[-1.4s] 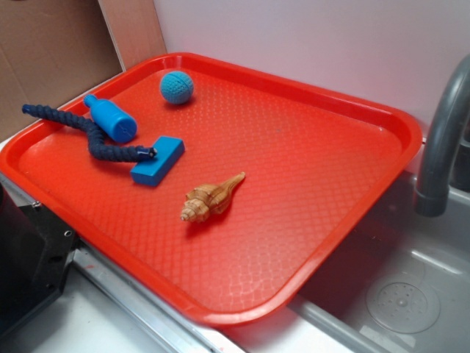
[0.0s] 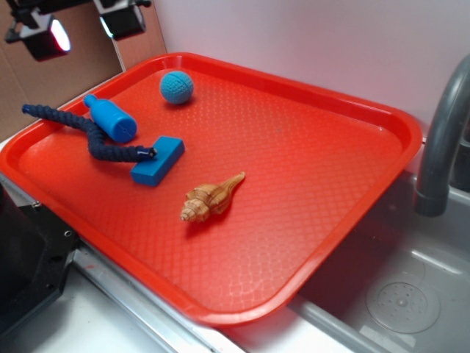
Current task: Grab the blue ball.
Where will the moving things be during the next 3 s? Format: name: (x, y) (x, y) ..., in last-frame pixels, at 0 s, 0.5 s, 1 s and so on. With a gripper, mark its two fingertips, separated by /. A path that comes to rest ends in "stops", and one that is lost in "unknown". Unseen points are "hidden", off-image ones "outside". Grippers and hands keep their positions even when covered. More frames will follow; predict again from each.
blue crocheted ball: (176, 88) (176, 88) (176, 88) (176, 85) (170, 78) (164, 70) (157, 63)
robot's right gripper: (66, 55)/(126, 38) (113, 73)/(165, 56) (138, 86)/(187, 73) (151, 89)/(196, 78) (162, 89)/(189, 82) (162, 89)/(183, 86) (150, 55)/(171, 53)

